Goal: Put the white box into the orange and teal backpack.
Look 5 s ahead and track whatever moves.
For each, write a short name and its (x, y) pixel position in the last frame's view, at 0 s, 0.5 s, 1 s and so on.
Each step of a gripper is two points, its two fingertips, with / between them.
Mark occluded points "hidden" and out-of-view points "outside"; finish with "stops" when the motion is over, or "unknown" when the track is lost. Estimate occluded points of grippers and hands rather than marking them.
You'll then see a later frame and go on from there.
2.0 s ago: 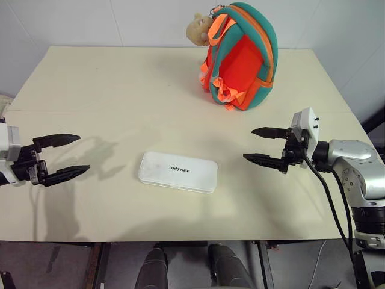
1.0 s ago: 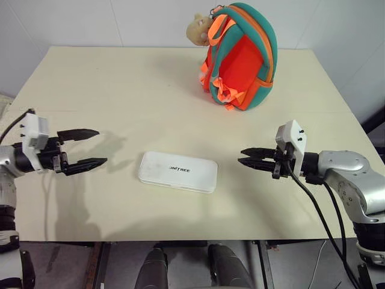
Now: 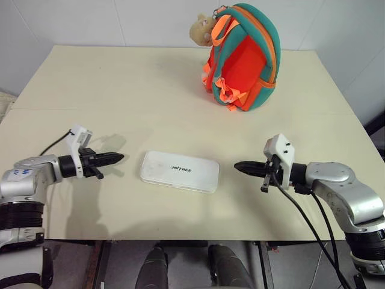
left gripper: (121, 156)/(125, 156) (139, 166)/(143, 164) (141, 169)/(143, 168) (138, 178)/(140, 178) (135, 179)/(137, 178) (124, 167)/(127, 167) (114, 146)/(122, 152) (115, 149)/(128, 160) (124, 163)/(132, 167) (136, 171)/(138, 164) (144, 171)/(147, 162)
right gripper: (236, 165)/(233, 166) (229, 177)/(227, 178) (221, 178)/(219, 178) (219, 177)/(217, 177) (219, 179)/(217, 180) (226, 177)/(224, 179) (238, 159)/(234, 173) (237, 148)/(229, 173) (233, 148)/(225, 173) (229, 152)/(221, 178) (228, 152)/(221, 178)

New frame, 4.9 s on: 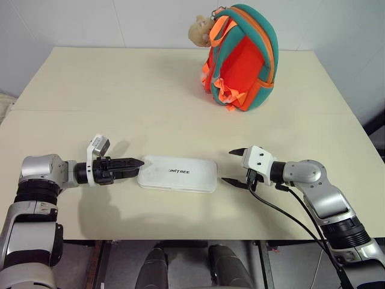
white box: (177, 174) (183, 172) (180, 172) (179, 169) (179, 167) (175, 144) (166, 128) (155, 121) (157, 127) (157, 129) (157, 130)
orange and teal backpack: (241, 58) (241, 58) (241, 58) (241, 58) (241, 58) (241, 58) (241, 58) (240, 58) (235, 57) (232, 57) (232, 58)
left gripper: (143, 171)/(145, 163) (150, 169)/(153, 160) (150, 169)/(154, 161) (150, 163)/(155, 158) (150, 161)/(154, 158) (145, 144)/(148, 141) (135, 132)/(138, 129) (123, 129)/(125, 125) (125, 134)/(127, 131) stops
right gripper: (228, 152)/(221, 178) (227, 152)/(221, 178) (224, 152)/(218, 179) (222, 152)/(215, 178) (222, 153)/(215, 180) (243, 123)/(227, 146) (266, 91)/(241, 106) (277, 73)/(251, 80) (275, 69)/(250, 76) (267, 70)/(253, 74) (260, 73)/(254, 75)

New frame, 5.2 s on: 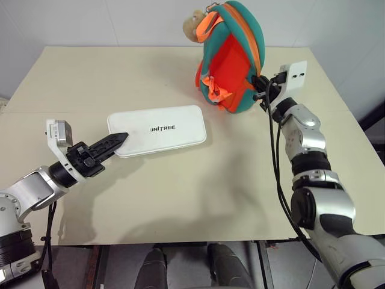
orange and teal backpack: (232, 58) (242, 72) (259, 97) (272, 116) (278, 123) (282, 126) (287, 134) (280, 126) (279, 123) (279, 121) (280, 120)
beige plush zipper charm: (196, 27) (212, 35) (221, 57) (231, 75) (234, 81) (240, 83) (251, 90) (241, 85) (240, 81) (239, 78) (240, 78)
left gripper: (126, 137)/(129, 134) (130, 135)/(133, 132) (127, 132)/(129, 129) (125, 128)/(128, 125) (127, 128)/(130, 124) (129, 129)/(132, 126) (132, 129)/(134, 126) (131, 129)/(134, 125) (130, 129)/(133, 125) (129, 129)/(132, 125) (126, 130)/(128, 126)
right gripper: (259, 75)/(252, 76) (266, 94)/(260, 96) (285, 131)/(279, 134) (299, 155)/(292, 159) (307, 163)/(294, 174) (309, 169)/(287, 192) (304, 187)/(282, 211) (302, 182)/(284, 207) (302, 185)/(288, 212) (292, 181)/(280, 208) (237, 148)/(221, 170)

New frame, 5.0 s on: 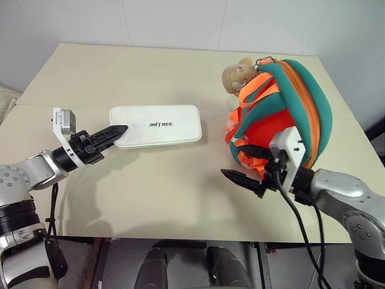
white box: (155, 126) (151, 126) (151, 127) (151, 127) (149, 125) (137, 118) (123, 116) (100, 99) (100, 99) (126, 111) (154, 116)
orange and teal backpack: (280, 120) (279, 118) (279, 117) (283, 116) (280, 115) (254, 116) (239, 135) (243, 148) (244, 146) (244, 142) (245, 141)
beige plush zipper charm: (240, 78) (244, 74) (242, 73) (246, 71) (239, 71) (197, 89) (179, 137) (183, 161) (185, 161) (184, 156) (182, 153)
left gripper: (126, 130)/(128, 126) (122, 131)/(125, 127) (122, 131)/(125, 127) (122, 131)/(124, 127) (119, 129)/(122, 125) (108, 123)/(111, 119) (93, 120)/(96, 116) (65, 107)/(67, 103) (58, 106)/(61, 105) (83, 111)/(87, 115) (115, 109)/(121, 119)
right gripper: (237, 148)/(221, 170) (245, 130)/(223, 147) (252, 120)/(227, 132) (255, 103)/(231, 105) (245, 97)/(234, 98) (209, 114)/(201, 114) (226, 161)/(219, 164) (239, 187)/(232, 191) (237, 183)/(230, 188) (234, 177)/(227, 181) (232, 173)/(226, 178)

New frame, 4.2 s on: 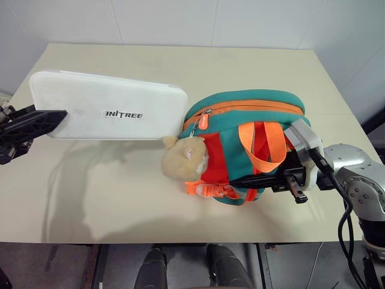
white box: (109, 108) (137, 113) (165, 118) (199, 125) hidden hidden hidden hidden hidden hidden hidden
beige plush zipper charm: (185, 158) (183, 155) (181, 152) (182, 150) (183, 148) (183, 150) (184, 150) (185, 150) (188, 149) stops
left gripper: (64, 112)/(67, 113) (96, 110)/(101, 116) (128, 109)/(134, 120) (168, 110)/(174, 125) (197, 121)/(202, 131) (207, 121)/(211, 134) (187, 123)/(192, 139) (160, 127)/(167, 145) (153, 135)/(161, 157) (177, 139)/(187, 172) (182, 143)/(189, 163)
right gripper: (235, 179)/(229, 183) (233, 175)/(227, 180) (231, 172)/(225, 176) (229, 169)/(223, 173) (227, 166)/(221, 170) (227, 166)/(220, 170) stops

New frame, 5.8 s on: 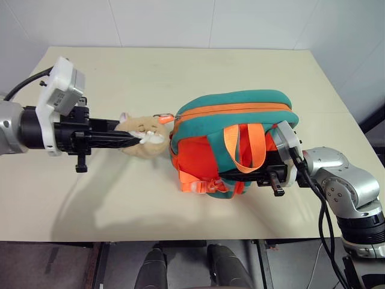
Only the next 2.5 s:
orange and teal backpack: (231, 140) (225, 138) (220, 136) (221, 135) (226, 136) (232, 136)
beige plush zipper charm: (143, 137) (137, 148) (139, 157) (145, 156) (149, 150) (161, 157)
left gripper: (135, 129)/(141, 140) (129, 139)/(134, 151) (133, 148)/(136, 159) (139, 146)/(143, 159) (135, 132)/(141, 154) (105, 116)/(115, 148)
right gripper: (224, 170)/(218, 175) (222, 169)/(216, 173) (220, 166)/(213, 170) (222, 163)/(215, 170) (237, 153)/(227, 178) (262, 151)/(258, 180)

